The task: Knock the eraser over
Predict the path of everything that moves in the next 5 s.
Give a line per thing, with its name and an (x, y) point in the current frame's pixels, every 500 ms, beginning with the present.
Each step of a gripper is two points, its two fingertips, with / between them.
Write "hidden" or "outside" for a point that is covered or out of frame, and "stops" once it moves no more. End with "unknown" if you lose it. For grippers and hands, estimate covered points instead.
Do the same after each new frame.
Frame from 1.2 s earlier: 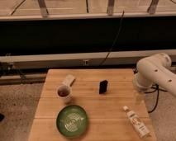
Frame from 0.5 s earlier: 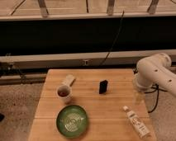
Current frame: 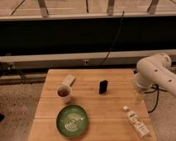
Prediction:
black eraser: (103, 87) (103, 87) (103, 87) (103, 87) (103, 87) (103, 87) (103, 87) (103, 87) (103, 87) (102, 86) (100, 85)
robot's right gripper: (136, 102)/(131, 82) (135, 101)/(130, 82) (131, 99)/(126, 80) (129, 98)/(124, 80) (128, 98)/(122, 80) (128, 97)/(122, 80) (126, 96)/(121, 80) (124, 91)/(121, 83) (118, 86)/(118, 85) (113, 85)/(112, 84) (108, 83)/(107, 82)

